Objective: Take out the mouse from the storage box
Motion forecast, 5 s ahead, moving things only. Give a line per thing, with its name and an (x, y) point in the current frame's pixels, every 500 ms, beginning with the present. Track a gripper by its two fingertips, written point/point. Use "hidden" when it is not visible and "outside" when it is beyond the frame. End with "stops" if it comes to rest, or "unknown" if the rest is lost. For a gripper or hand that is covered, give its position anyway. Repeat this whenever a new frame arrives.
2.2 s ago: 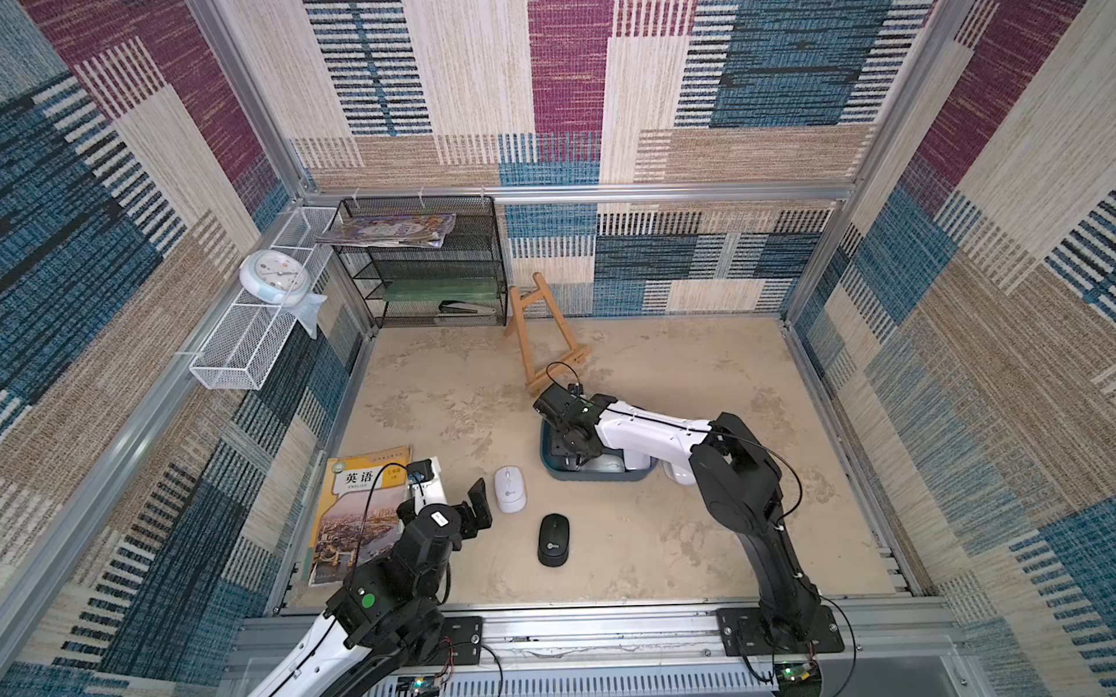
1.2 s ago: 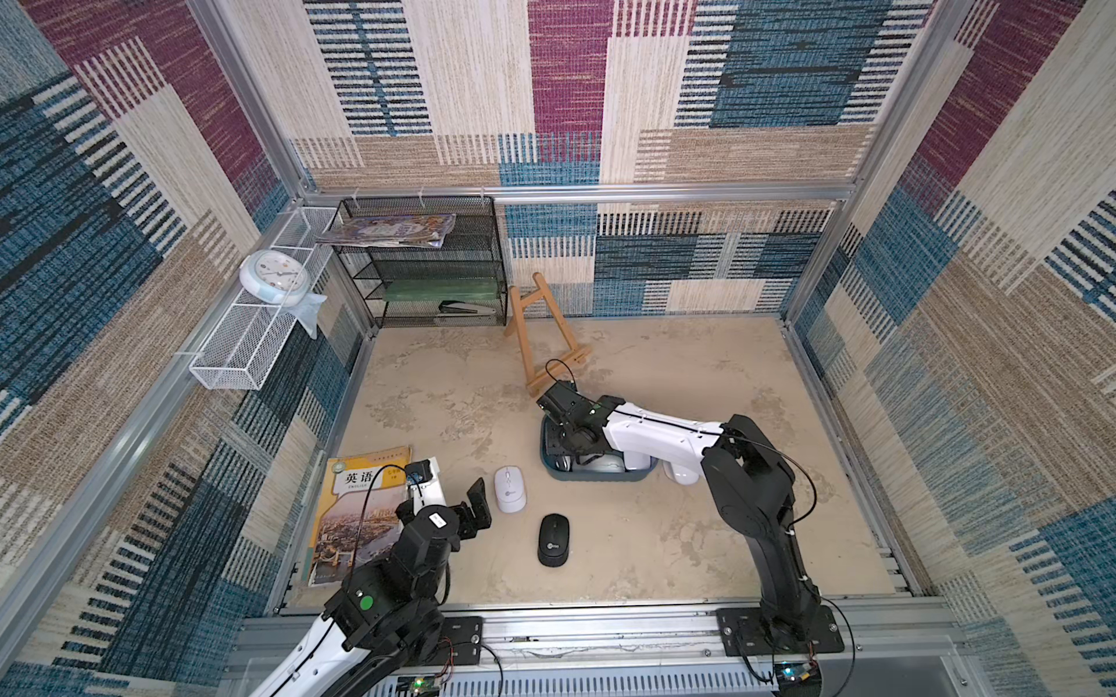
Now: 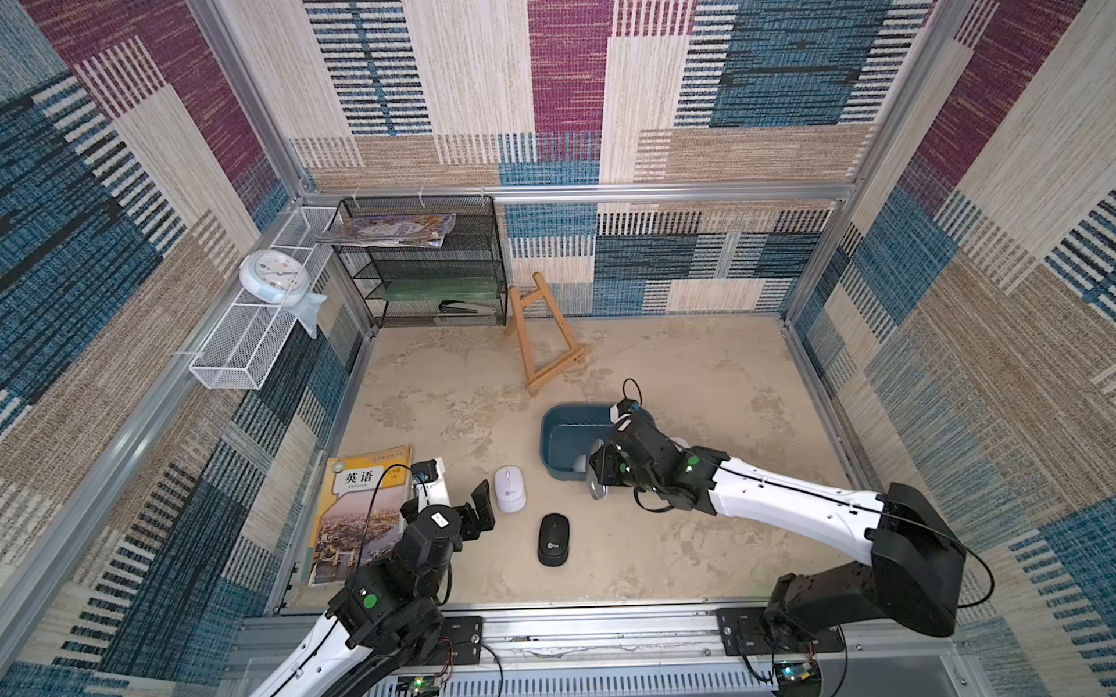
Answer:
silver mouse: (596, 470) (605, 505) (600, 518) (597, 521) (599, 525) stops
robot's left gripper: (437, 491)/(486, 483) (439, 490)/(488, 483) (440, 490)/(489, 484) (440, 490)/(489, 484) (440, 490)/(489, 483) (440, 490)/(489, 484) (441, 491)/(490, 485) (444, 489)/(493, 482) (495, 457)/(544, 452) (551, 430)/(597, 430) (605, 433)/(645, 437)
robot's right gripper: (591, 460)/(603, 461) (601, 495)/(612, 496) (595, 508)/(606, 508) (589, 513)/(600, 513) (593, 515)/(605, 516) (595, 513)/(608, 515) (596, 510)/(613, 515) (604, 490)/(634, 495) (647, 454)/(685, 455) (689, 457)/(730, 464) (691, 459)/(732, 467)

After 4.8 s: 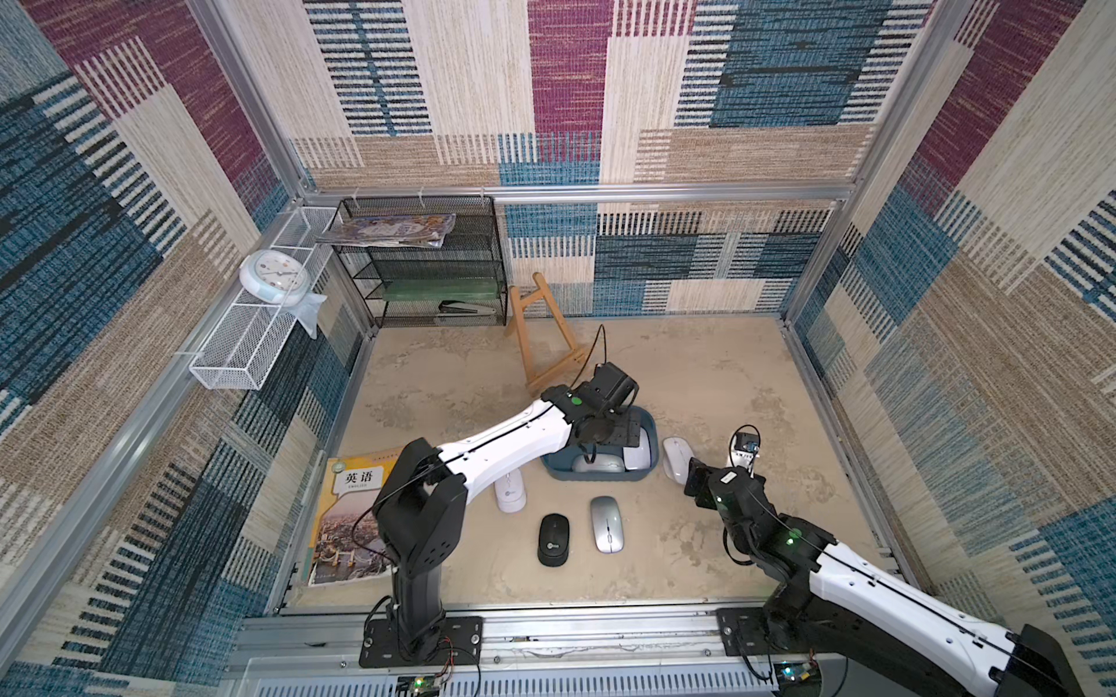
white mouse: (636, 448) (636, 448) (630, 450) (626, 451) (626, 451) (622, 451) (617, 451) (618, 453) (613, 452) (610, 441) (624, 470)
robot's left gripper: (590, 429)/(634, 432) (607, 440)/(645, 443) (611, 444)/(643, 447) (601, 441)/(639, 444) (593, 448)/(636, 442) (593, 446)/(629, 438) (592, 440)/(622, 434) (589, 443)/(629, 438) (596, 448)/(625, 445) (599, 431)/(626, 427) (600, 450)/(630, 450)
robot's right gripper: (692, 461)/(733, 469) (691, 458)/(732, 466) (691, 458)/(733, 466) (689, 459)/(731, 466) (688, 459)/(730, 466) (687, 460)/(728, 466) (687, 461)/(728, 467) (686, 461)/(728, 467) (686, 460)/(727, 466) (686, 460)/(727, 466) (704, 441)/(747, 454)

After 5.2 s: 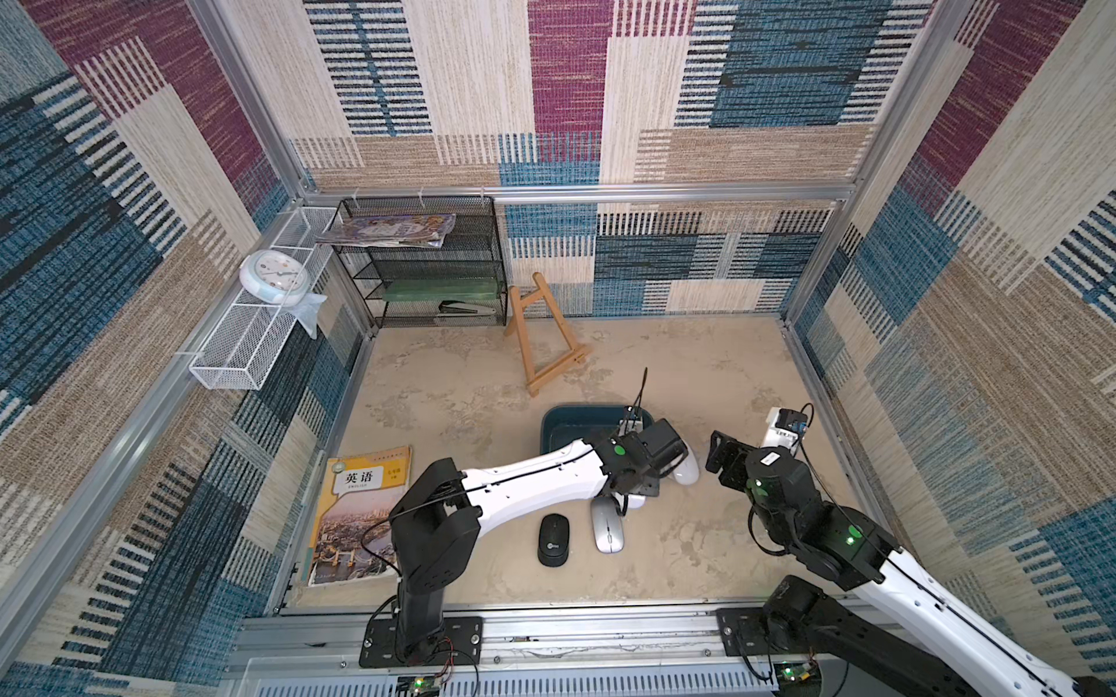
white mouse: (631, 488) (669, 514) (674, 517) stops
robot's left gripper: (618, 474)/(649, 477) (658, 505)/(688, 514) (668, 509)/(697, 519) (660, 499)/(701, 515) (561, 464)/(607, 473) (448, 469)/(500, 467) (423, 473)/(476, 463) (409, 479)/(462, 463) stops
robot's right gripper: (715, 434)/(758, 449) (782, 414)/(829, 435) (799, 415)/(848, 436) (794, 415)/(846, 435) (747, 404)/(799, 418) (644, 422)/(688, 422) (604, 450)/(637, 445) (595, 464)/(624, 458) (583, 452)/(608, 447) (573, 445)/(598, 435) (563, 461)/(585, 444)

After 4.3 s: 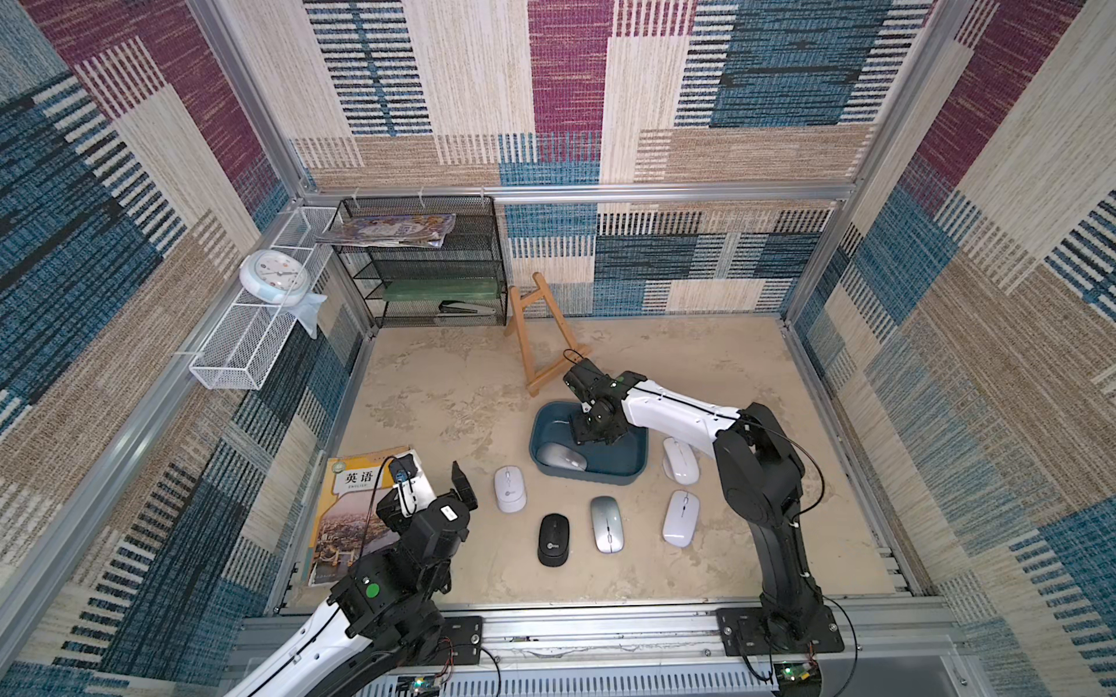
grey mouse: (561, 457) (561, 457) (561, 457) (561, 457) (561, 457) (561, 457) (560, 458) (563, 448) (567, 439) (569, 433) (572, 425)
robot's right gripper: (575, 437)/(600, 432) (568, 458)/(592, 442) (563, 446)/(585, 430) (564, 440)/(586, 423) (557, 460)/(575, 440) (564, 441)/(584, 422) (557, 453)/(574, 433) (561, 463)/(577, 441) (564, 451)/(582, 432) (564, 451)/(581, 436) (565, 439)/(584, 424)

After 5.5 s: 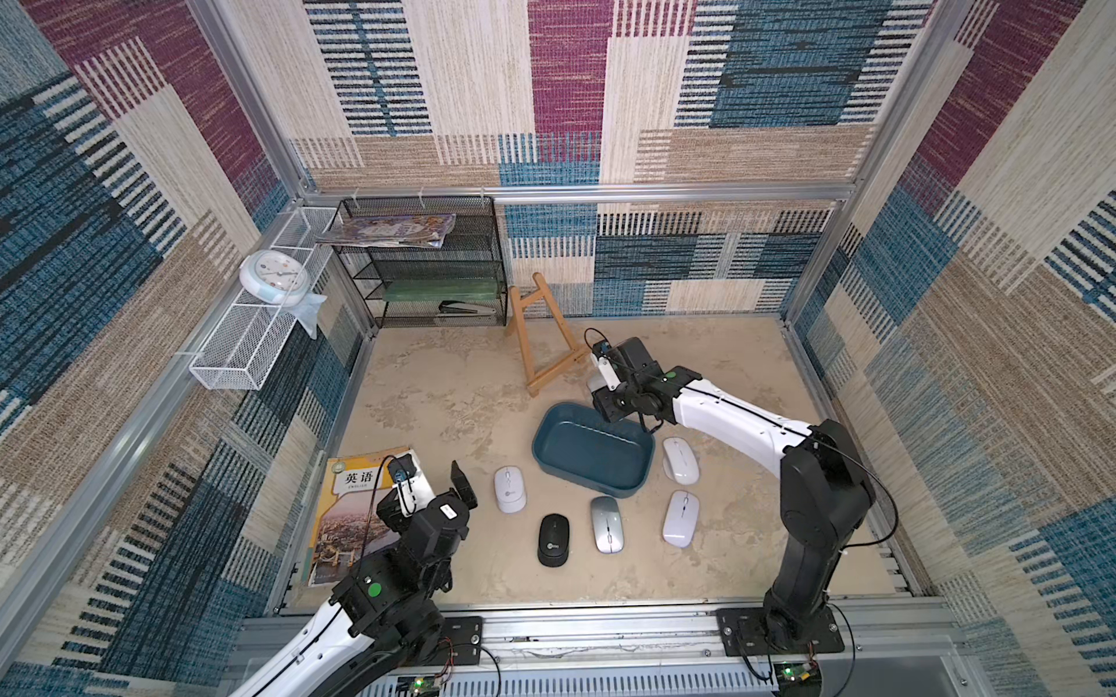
grey mouse: (602, 389) (653, 386) (660, 398) stops
robot's left gripper: (403, 483)/(455, 464) (403, 483)/(455, 464) (406, 483)/(458, 465) (407, 482)/(460, 465) (408, 481)/(460, 463) (409, 482)/(461, 464) (421, 482)/(471, 464) (413, 470)/(460, 446) (416, 419)/(463, 396) (389, 429)/(435, 412) (403, 440)/(449, 429)
robot's right gripper: (596, 404)/(618, 392) (641, 387)/(665, 383) (649, 400)/(673, 399) (646, 406)/(669, 405) (643, 401)/(672, 400) (655, 365)/(690, 361) (685, 388)/(726, 384) (708, 422)/(760, 425) (709, 418)/(758, 418) stops

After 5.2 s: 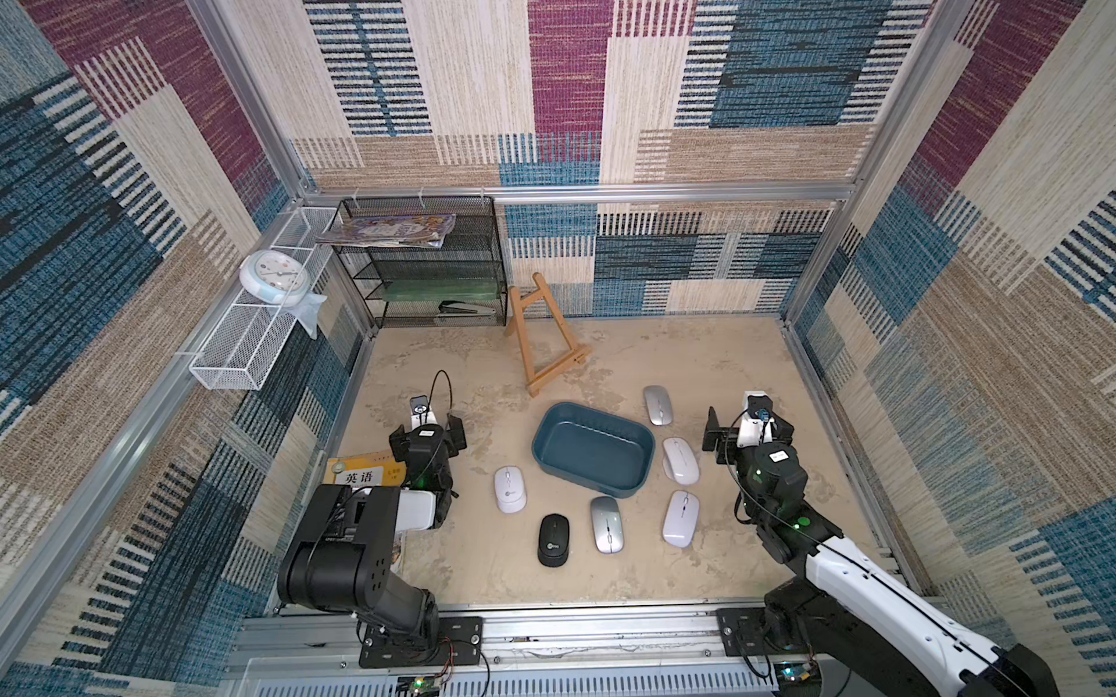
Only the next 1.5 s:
robot's right gripper: (713, 409)/(765, 409) (731, 416)/(781, 424) (742, 413)/(791, 422) (737, 404)/(783, 411)

